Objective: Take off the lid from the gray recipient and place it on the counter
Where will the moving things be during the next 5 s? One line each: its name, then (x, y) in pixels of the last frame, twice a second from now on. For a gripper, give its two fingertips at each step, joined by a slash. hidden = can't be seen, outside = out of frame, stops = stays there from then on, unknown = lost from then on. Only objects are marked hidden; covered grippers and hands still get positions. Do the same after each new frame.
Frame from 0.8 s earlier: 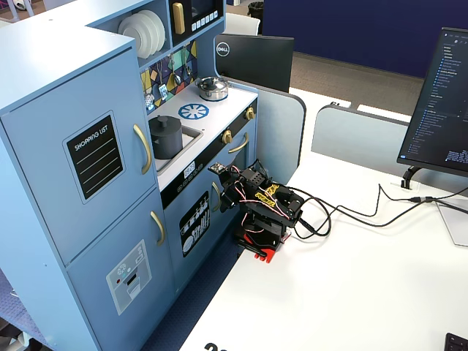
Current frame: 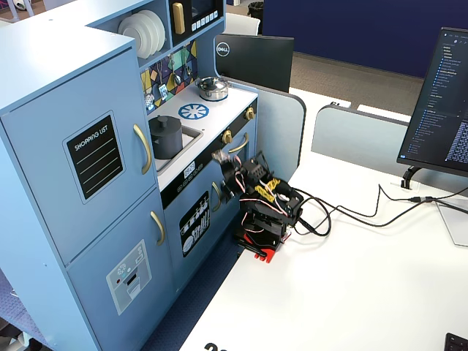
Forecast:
gray pot lid: (165, 125) (165, 125) (165, 125) (164, 125) (163, 122) (162, 119) (167, 116) (192, 109) (206, 109) (206, 118) (206, 121)
black robot gripper: (221, 204)/(223, 203) (199, 177)/(206, 173) (178, 150)/(188, 142) (161, 128)/(173, 118) (159, 123)/(168, 116) (157, 119)/(164, 113) (161, 113)/(165, 110) (187, 106)/(192, 103) (202, 106)/(207, 104) (201, 114)/(208, 112) (198, 116)/(208, 113)

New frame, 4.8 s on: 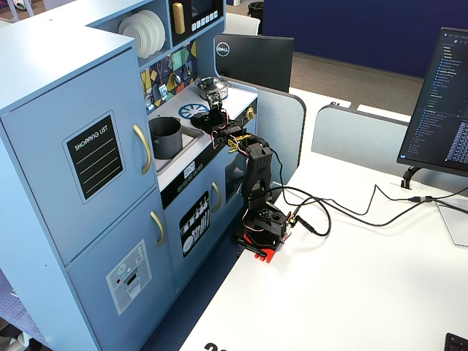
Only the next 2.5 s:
black robot gripper: (200, 116)/(208, 114) (196, 115)/(207, 113) (193, 114)/(205, 111) (203, 146)/(209, 144) (210, 192)/(213, 190) (218, 211)/(221, 210)

